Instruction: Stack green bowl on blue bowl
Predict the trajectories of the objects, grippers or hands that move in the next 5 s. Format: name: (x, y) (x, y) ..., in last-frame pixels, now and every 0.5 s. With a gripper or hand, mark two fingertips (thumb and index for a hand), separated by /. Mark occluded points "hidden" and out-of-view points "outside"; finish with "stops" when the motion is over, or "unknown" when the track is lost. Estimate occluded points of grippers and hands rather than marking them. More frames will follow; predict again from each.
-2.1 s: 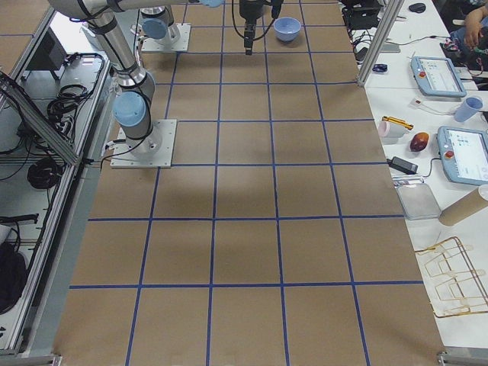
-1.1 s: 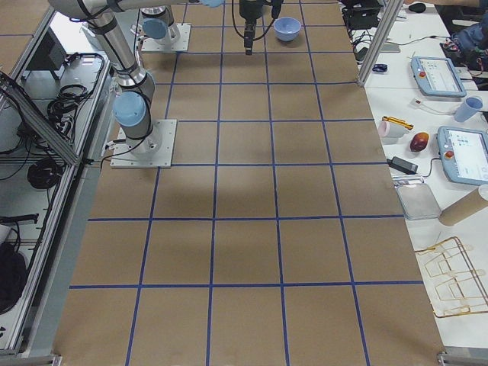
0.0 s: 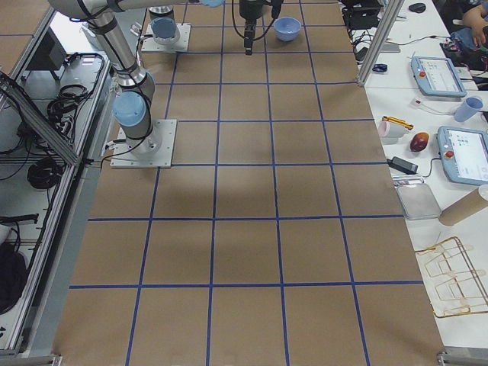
robot's left gripper: outside outside outside outside outside outside outside outside/(248, 1) stops

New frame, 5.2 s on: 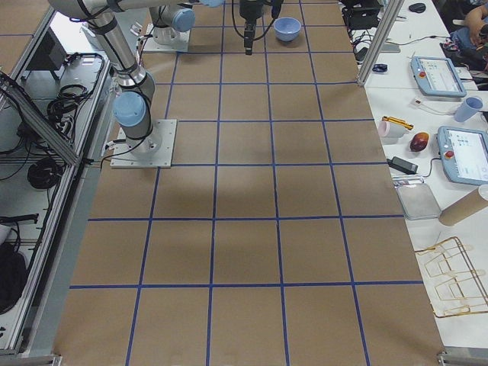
green bowl: hidden hidden hidden hidden hidden hidden hidden (291, 3) (291, 6) (291, 10) (290, 13)
robot's left gripper: outside/(247, 3) (247, 2)/(247, 2) (247, 2)/(247, 2) outside outside outside outside outside (285, 3)/(286, 3) (283, 7)/(283, 7) (284, 12)/(284, 12)

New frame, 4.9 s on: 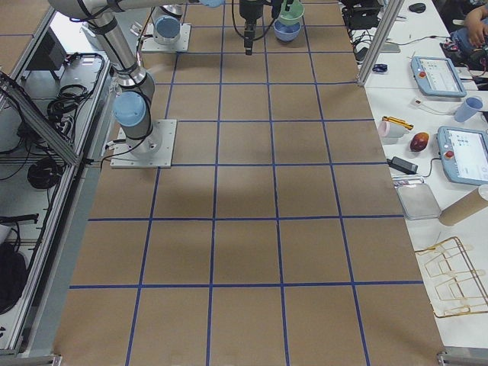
robot's left gripper: (283, 11)/(284, 11) (284, 12)/(284, 13) (283, 13)/(283, 13) (281, 13)/(281, 14) (281, 9)/(282, 12) outside/(282, 4) outside outside outside stops

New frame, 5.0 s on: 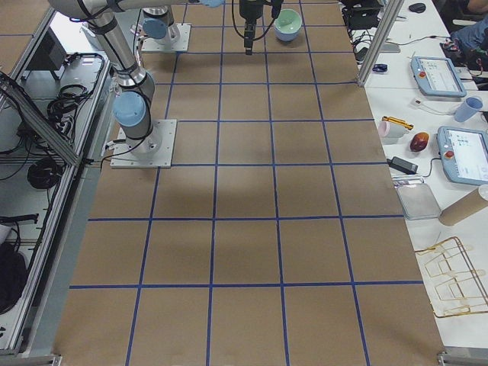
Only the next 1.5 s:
human hand: outside outside (476, 26)/(475, 36) (481, 40)/(472, 50)

